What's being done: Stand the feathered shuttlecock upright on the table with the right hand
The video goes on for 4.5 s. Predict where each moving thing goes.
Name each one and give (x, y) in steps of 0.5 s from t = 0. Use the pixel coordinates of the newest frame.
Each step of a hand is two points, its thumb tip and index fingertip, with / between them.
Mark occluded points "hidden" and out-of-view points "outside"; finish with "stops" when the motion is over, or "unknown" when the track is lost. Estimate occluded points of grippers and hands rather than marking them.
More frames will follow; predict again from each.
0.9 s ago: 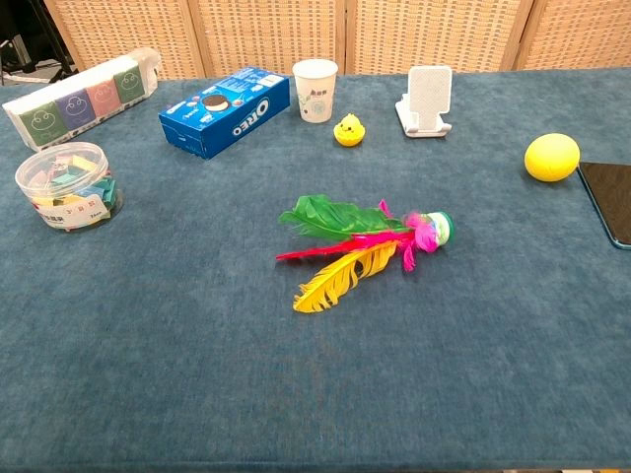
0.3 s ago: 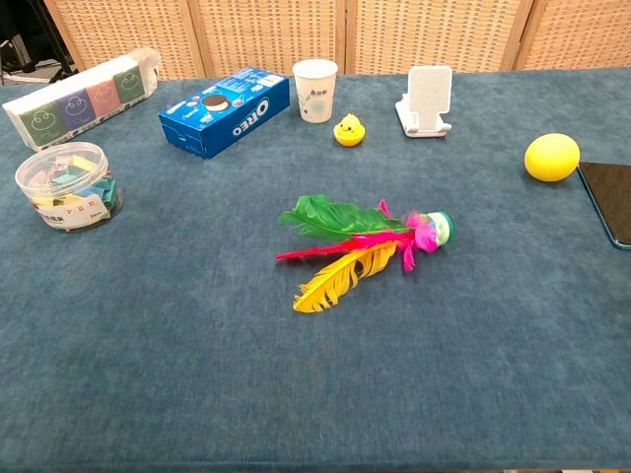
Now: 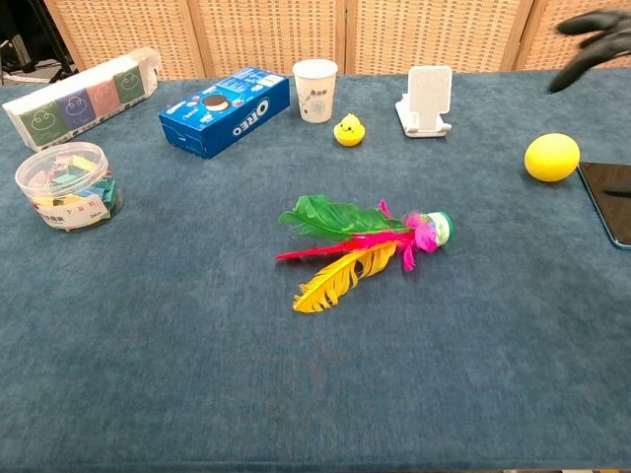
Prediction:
colorful feathered shuttlecock: (367, 244) (367, 244) (367, 244) (367, 244) (364, 248) (298, 160) (372, 181) (409, 187) (443, 169) (453, 165)
right robot hand: (604, 191)/(552, 90) (425, 204)/(392, 154) (349, 215)/(325, 181) (326, 224)/(305, 192) (325, 218)/(319, 202) (325, 128)/(326, 115) (385, 138)/(383, 125) (428, 151)/(426, 139) (480, 130)/(477, 115) (566, 124)/(583, 23)

